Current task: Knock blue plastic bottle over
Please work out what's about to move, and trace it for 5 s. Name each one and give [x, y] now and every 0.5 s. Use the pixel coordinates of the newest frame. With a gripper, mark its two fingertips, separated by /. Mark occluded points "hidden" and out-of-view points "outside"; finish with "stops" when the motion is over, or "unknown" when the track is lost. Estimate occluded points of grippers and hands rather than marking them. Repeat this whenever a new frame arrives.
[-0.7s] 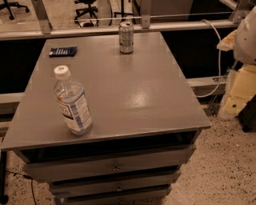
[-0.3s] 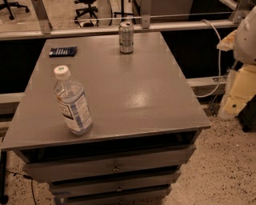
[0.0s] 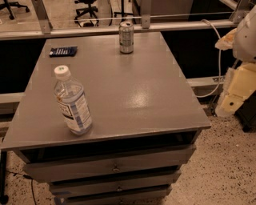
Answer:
clear plastic bottle with blue label: [73, 102] [73, 102] [73, 102] [73, 102] [73, 102] [73, 102] [73, 102] [73, 102] [72, 100] [72, 97] [79, 85]
robot gripper with yellow fingers: [221, 113]/[216, 46] [175, 109]/[177, 51] [139, 104]/[146, 52] [118, 103]/[127, 52] [116, 106]/[124, 54] [104, 117]/[111, 66] [93, 125]/[99, 76] [83, 132]/[89, 83] [76, 127]/[82, 88] [71, 119]/[78, 92] [79, 109]/[85, 82]

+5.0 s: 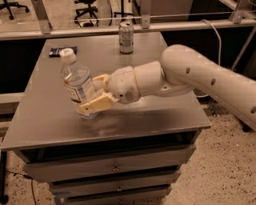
clear plastic bottle with blue label: [79, 85] [91, 59] [109, 53] [125, 60] [132, 75] [123, 84] [114, 90] [108, 90] [106, 94] [106, 97] [106, 96]
robot gripper with yellow fingers: [79, 109]/[85, 82] [95, 84]/[99, 59] [116, 74]/[119, 54] [135, 78]/[135, 59] [141, 89]/[142, 71] [132, 98]/[134, 79] [124, 103]/[126, 84] [120, 112]/[122, 74] [120, 118]/[123, 73] [125, 118]/[128, 70] [136, 109]/[138, 56]

